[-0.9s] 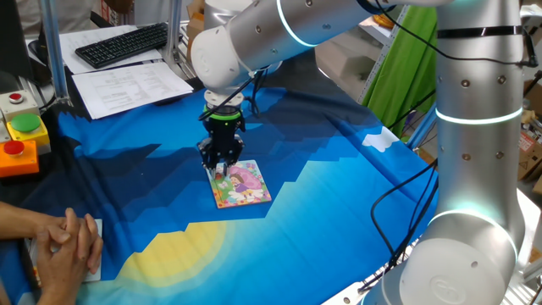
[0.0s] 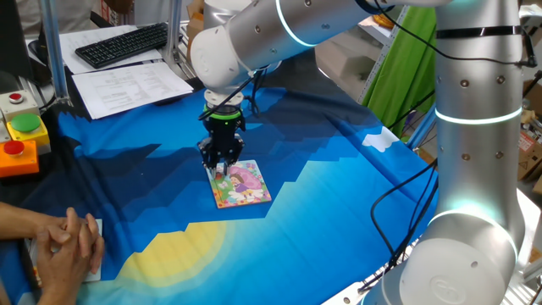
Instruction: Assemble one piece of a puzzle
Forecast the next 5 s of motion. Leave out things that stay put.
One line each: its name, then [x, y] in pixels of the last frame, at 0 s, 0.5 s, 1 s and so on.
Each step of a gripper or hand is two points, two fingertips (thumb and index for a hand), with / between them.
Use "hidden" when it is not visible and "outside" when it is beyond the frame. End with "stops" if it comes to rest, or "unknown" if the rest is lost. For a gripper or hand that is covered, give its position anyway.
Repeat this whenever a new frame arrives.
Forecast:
hand on the left: [68, 236]/[86, 255] [100, 214]/[119, 215] [163, 188]/[184, 171] [183, 180]/[201, 162] [185, 180]/[202, 162] [181, 182]/[202, 161] [93, 219]/[112, 224] [76, 236]/[101, 240] [73, 239]/[99, 243] stops
hand on the right: [42, 233]/[70, 209] [61, 227]/[97, 216] [65, 228]/[92, 219] [65, 227]/[91, 219] [65, 227]/[91, 219] [66, 227]/[92, 219] [67, 227]/[94, 221] [65, 242]/[84, 232] stops

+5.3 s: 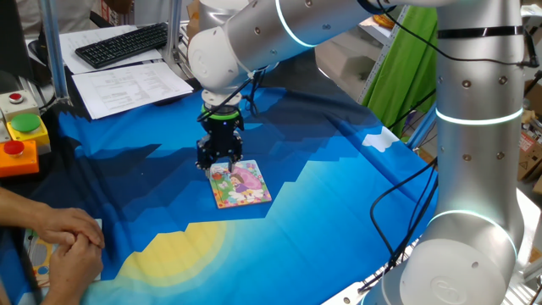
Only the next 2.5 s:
hand on the left: [73, 239]/[99, 243] [73, 239]/[99, 243] [73, 239]/[99, 244] [73, 239]/[99, 244] [75, 239]/[102, 242] [85, 241]/[108, 240]
hand on the right: [64, 245]/[82, 234] [64, 245]/[82, 234] [64, 245]/[82, 234] [64, 245]/[81, 235] [67, 246]/[85, 235] [82, 249]/[100, 238]
gripper: [210, 177]/[227, 172] [212, 175]/[225, 172] [216, 174]/[217, 174] [218, 173]/[218, 173] [221, 168]/[224, 168] [224, 154]/[241, 151]

